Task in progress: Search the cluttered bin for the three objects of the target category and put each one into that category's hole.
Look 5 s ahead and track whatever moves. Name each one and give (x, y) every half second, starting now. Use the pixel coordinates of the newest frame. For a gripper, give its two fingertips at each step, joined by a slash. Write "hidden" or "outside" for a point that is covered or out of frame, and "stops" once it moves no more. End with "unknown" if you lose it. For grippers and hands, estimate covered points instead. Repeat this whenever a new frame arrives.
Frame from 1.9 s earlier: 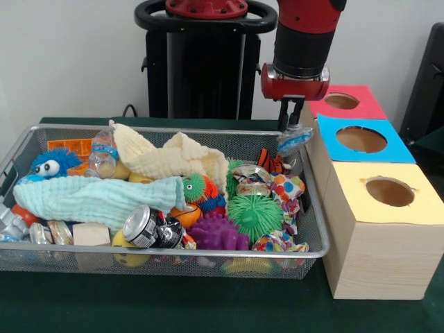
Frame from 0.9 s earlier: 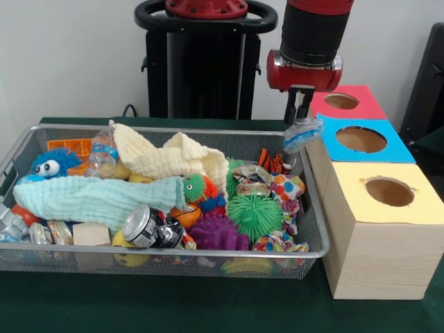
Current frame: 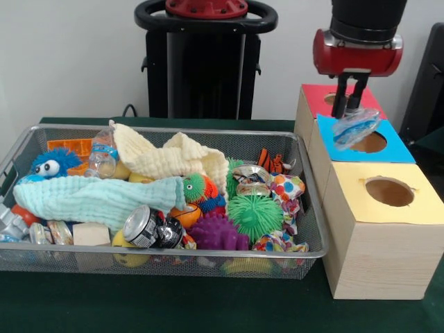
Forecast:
crushed plastic bottle with blue label: (356, 128) (382, 126) (380, 129) (376, 132) (370, 135) (383, 133) (380, 134) (374, 135) (359, 138) hidden hidden
gripper: (341, 115)/(341, 115) (365, 113)/(365, 113) (363, 116)/(363, 116) (359, 120)/(359, 120) (355, 124)/(355, 124) (368, 123)/(368, 123) (365, 125)/(365, 125) (358, 128)/(358, 128) (343, 131)/(341, 131) (365, 131)/(341, 132) (365, 131)/(341, 132)

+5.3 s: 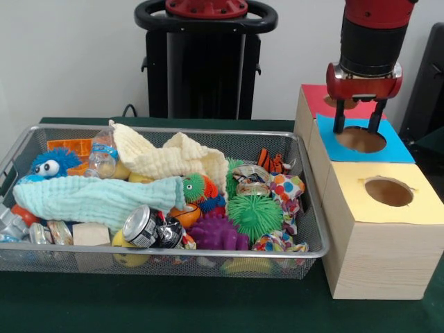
gripper: (363, 129)/(338, 130) (352, 127)/(327, 127) (329, 131)/(303, 130) (290, 135)/(263, 133) (244, 137)/(217, 134) (227, 138)/(200, 135) (220, 138)/(193, 135) (196, 134)/(168, 131) (170, 133)/(143, 129) (162, 135)/(134, 131) (142, 138)/(114, 134)

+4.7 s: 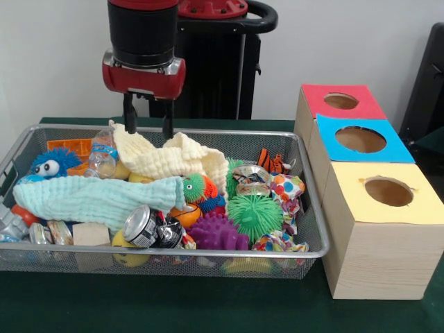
clear plastic bottle with blue label: (103, 154) (103, 154) (103, 154) (103, 154) (103, 154) (104, 154) (104, 155) (103, 155) (104, 154) (103, 151) (94, 150)
gripper: (159, 136)/(132, 132) (133, 140)/(105, 136) (112, 151)/(83, 147) (112, 161)/(83, 157) (123, 170)/(95, 167) (123, 173)/(96, 170) (125, 169)/(99, 166) (131, 160)/(106, 159) (138, 149)/(115, 148) (137, 147)/(113, 146) (121, 144)/(98, 143)

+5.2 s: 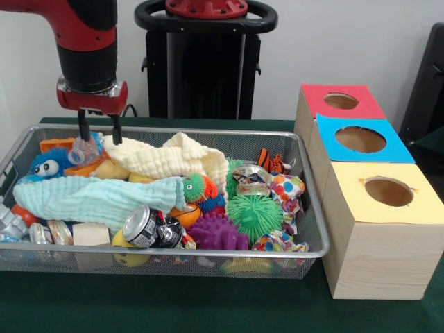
clear plastic bottle with blue label: (87, 149) (85, 149) (85, 149) (82, 149) (81, 149) (81, 148) (79, 151) (75, 154) (72, 158) (73, 161) (80, 161)
gripper: (111, 142)/(88, 140) (111, 142)/(88, 140) (112, 143)/(89, 141) (107, 144)/(83, 142) (101, 143)/(77, 141) (96, 140)/(71, 138) (93, 145)/(69, 143) (82, 156)/(57, 153) (68, 167)/(68, 167) (70, 171)/(70, 171) (76, 171)/(76, 171)

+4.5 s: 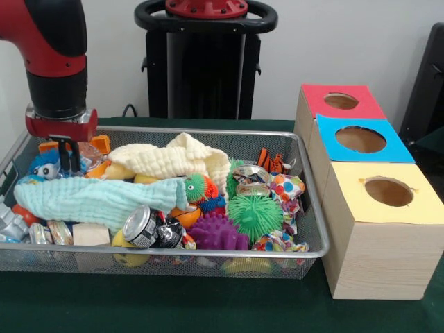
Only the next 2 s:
clear plastic bottle with blue label: (73, 162) (80, 161) (100, 160) (118, 157) (96, 158)
cream cloth: (174, 160) (175, 160) (180, 158) (184, 159) (178, 159)
gripper: (70, 171)/(70, 171) (75, 171)/(75, 171) (96, 171)/(96, 171) (115, 166)/(115, 166) (143, 155)/(143, 155)

